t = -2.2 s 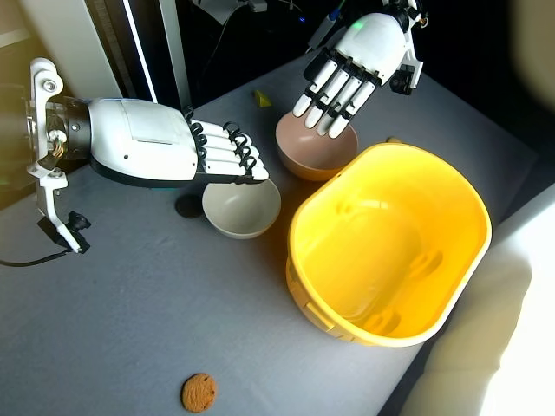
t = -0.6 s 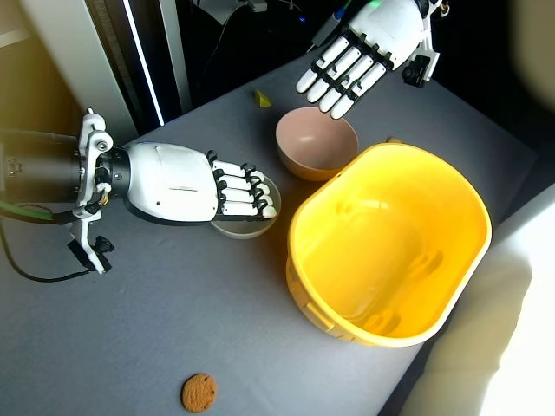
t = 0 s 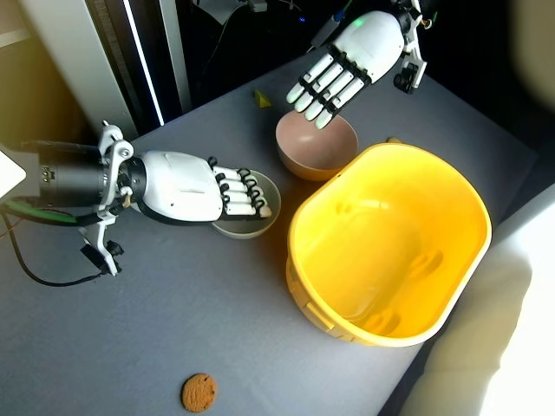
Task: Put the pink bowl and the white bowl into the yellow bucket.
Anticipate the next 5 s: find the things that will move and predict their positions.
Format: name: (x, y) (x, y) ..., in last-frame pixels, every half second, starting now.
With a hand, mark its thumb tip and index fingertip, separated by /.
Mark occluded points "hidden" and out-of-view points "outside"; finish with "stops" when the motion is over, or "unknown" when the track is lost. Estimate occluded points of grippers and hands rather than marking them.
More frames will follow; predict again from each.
pink bowl: (317, 145) (317, 145) (317, 145) (317, 145) (317, 145) (317, 145) (319, 139) (321, 133) (317, 131) (311, 128) (312, 115)
white bowl: (242, 205) (242, 204) (242, 203) (244, 203) (245, 204) (244, 205) (239, 206) (230, 207) (233, 201) (244, 191) (238, 166)
left robot hand: (220, 211)/(267, 213) (215, 213)/(268, 211) (214, 215)/(268, 211) (217, 220)/(270, 218) (219, 221)/(270, 220) (217, 222)/(267, 224) (212, 222)/(244, 228) (204, 222)/(219, 231) (205, 214)/(220, 220) (213, 199)/(230, 204) (208, 181)/(224, 187)
right robot hand: (320, 75)/(290, 100) (323, 95)/(294, 121) (326, 111)/(293, 133) (326, 113)/(293, 137) (326, 114)/(293, 139) (326, 115)/(293, 139) (327, 114)/(303, 132) (327, 113)/(312, 125) (328, 105)/(313, 115) (330, 92)/(315, 100) (333, 78)/(318, 83)

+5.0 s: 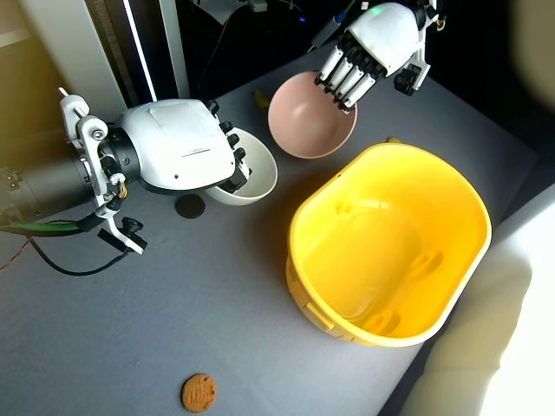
pink bowl: (312, 115) (323, 101) (337, 90) (357, 94) (386, 116) (425, 136) (439, 159) (421, 177) (412, 184) (409, 190) (383, 215)
white bowl: (238, 166) (244, 165) (260, 166) (273, 164) (293, 162) (323, 175) (348, 200) (356, 231) (358, 242) (357, 248) (344, 288)
left robot hand: (208, 181)/(224, 187) (215, 180)/(230, 186) (228, 181)/(244, 185) (236, 178)/(256, 176) (247, 176)/(273, 165) (271, 188)/(293, 169) (291, 211)/(314, 194) (303, 236)/(330, 237) (309, 245)/(337, 254) (312, 240)/(349, 248) (319, 224)/(401, 221)
right robot hand: (333, 78)/(318, 83) (345, 63)/(333, 68) (360, 53)/(348, 58) (377, 55)/(364, 61) (398, 75)/(386, 82) (416, 95)/(403, 106) (425, 110)/(412, 127) (426, 120)/(416, 139) (426, 125)/(417, 145) (421, 125)/(418, 149) (391, 115)/(417, 160)

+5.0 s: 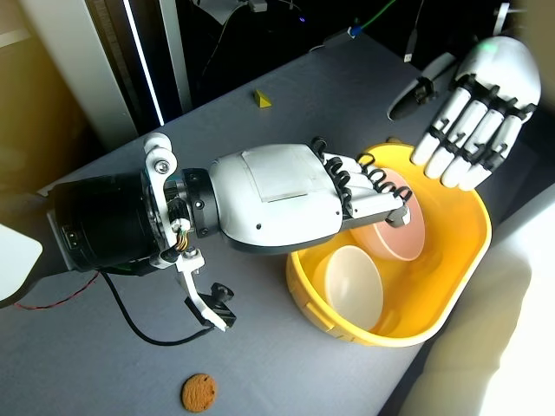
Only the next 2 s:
left robot hand: (319, 224)/(401, 221) (285, 178)/(359, 164) (245, 146)/(311, 129) (214, 140)/(274, 127) (210, 139)/(270, 125)
right robot hand: (391, 115)/(417, 160) (338, 66)/(339, 121) (299, 38)/(287, 100) (282, 42)/(278, 107) (274, 45)/(275, 112)

